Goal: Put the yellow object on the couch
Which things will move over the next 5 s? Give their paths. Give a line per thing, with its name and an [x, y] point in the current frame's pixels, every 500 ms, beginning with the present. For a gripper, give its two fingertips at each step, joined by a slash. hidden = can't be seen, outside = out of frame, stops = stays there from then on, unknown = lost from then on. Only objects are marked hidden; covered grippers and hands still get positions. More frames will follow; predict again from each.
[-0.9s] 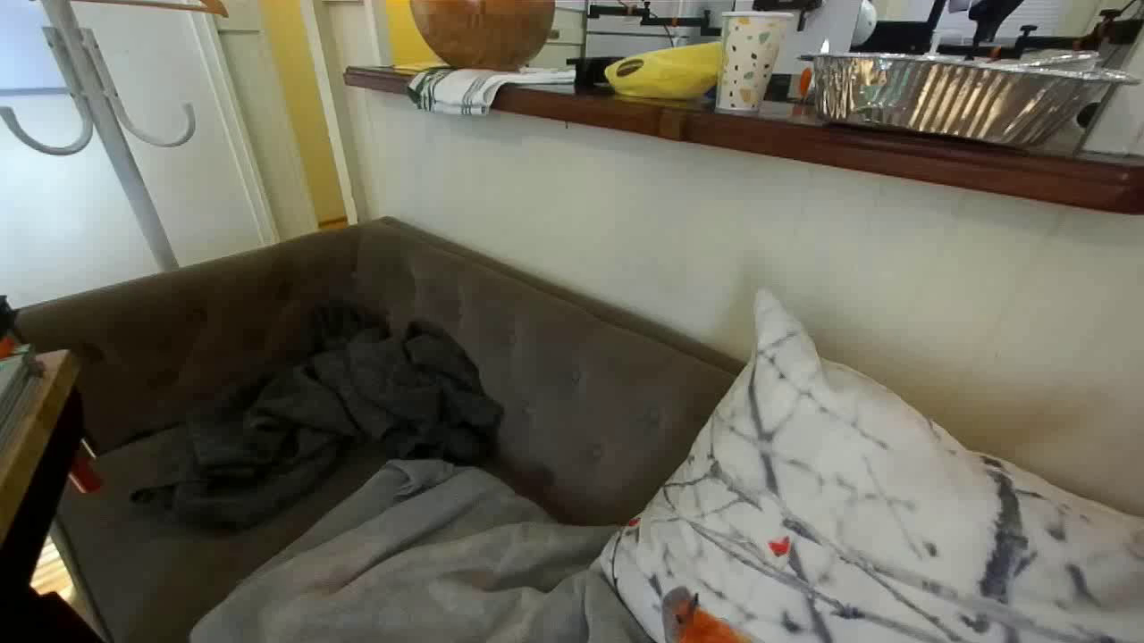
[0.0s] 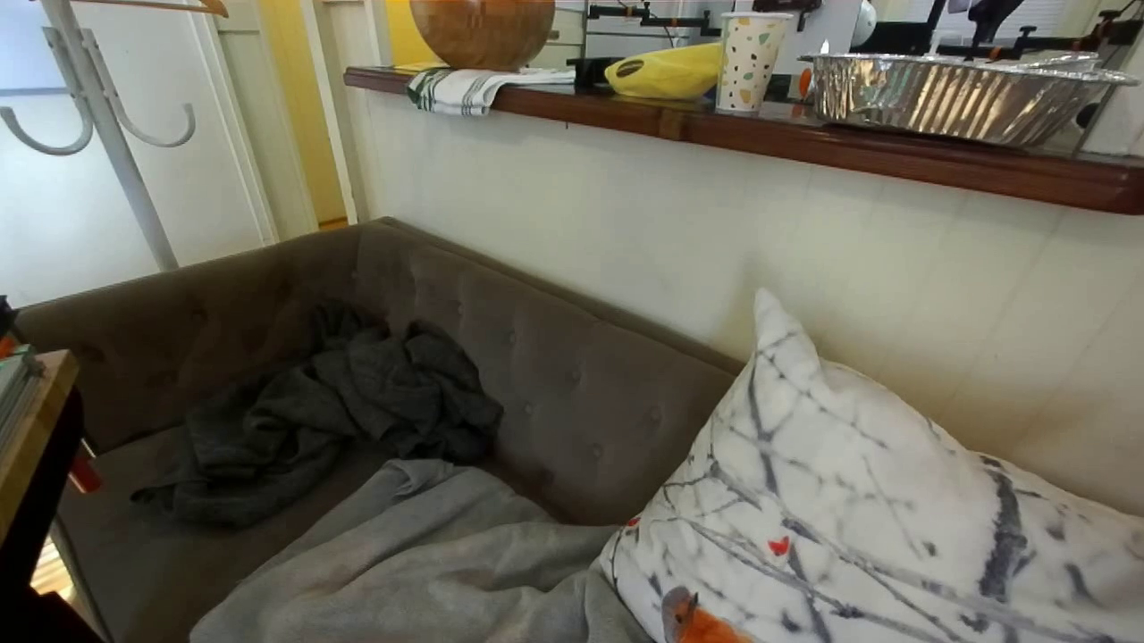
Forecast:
gripper: outside outside [460, 21]/[421, 9] [538, 9]/[505, 2] [546, 16]/[518, 4] [552, 27]/[524, 17] [567, 49]/[543, 38] [602, 50]/[581, 43] [620, 72]/[604, 65] [622, 80]/[608, 72] [620, 81]/[606, 72]

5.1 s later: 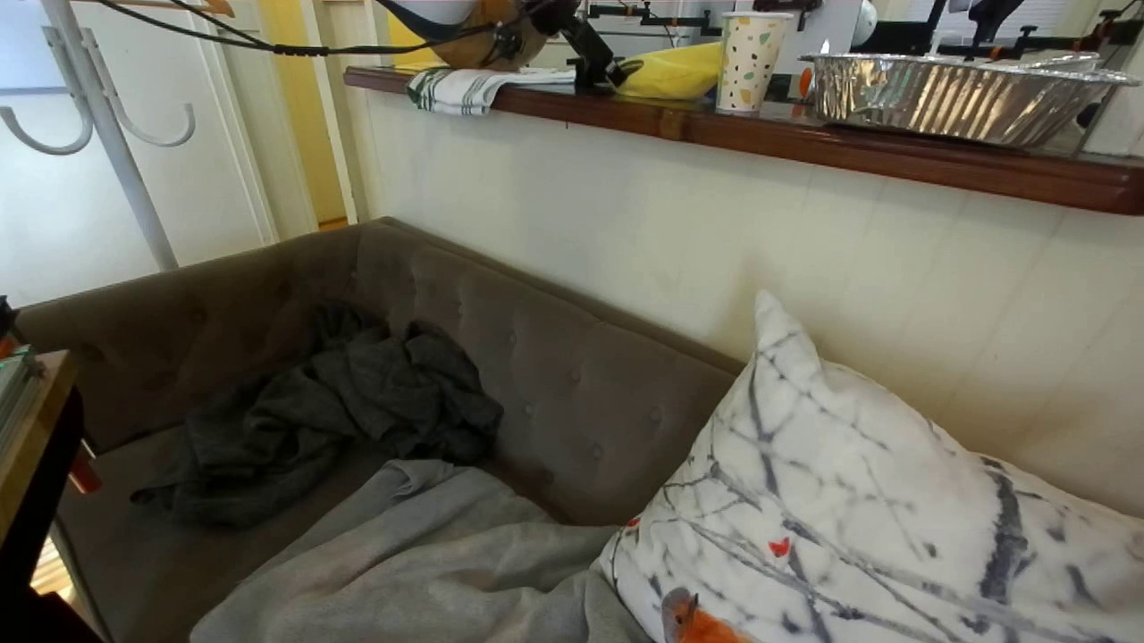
yellow banana-shaped pouch: [674, 71] [676, 71] [658, 70] [611, 60] [594, 97] [591, 157] [581, 194] [557, 251] [497, 407] [447, 542] [472, 589]
gripper: [621, 82]/[609, 73] [629, 78]/[623, 75] [611, 67]/[609, 66] [578, 24]/[574, 22] outside [518, 1]/outside [583, 130]/[576, 128] [584, 140]/[577, 138] [479, 351]/[475, 347] [407, 532]/[403, 525] [467, 506]/[463, 500]

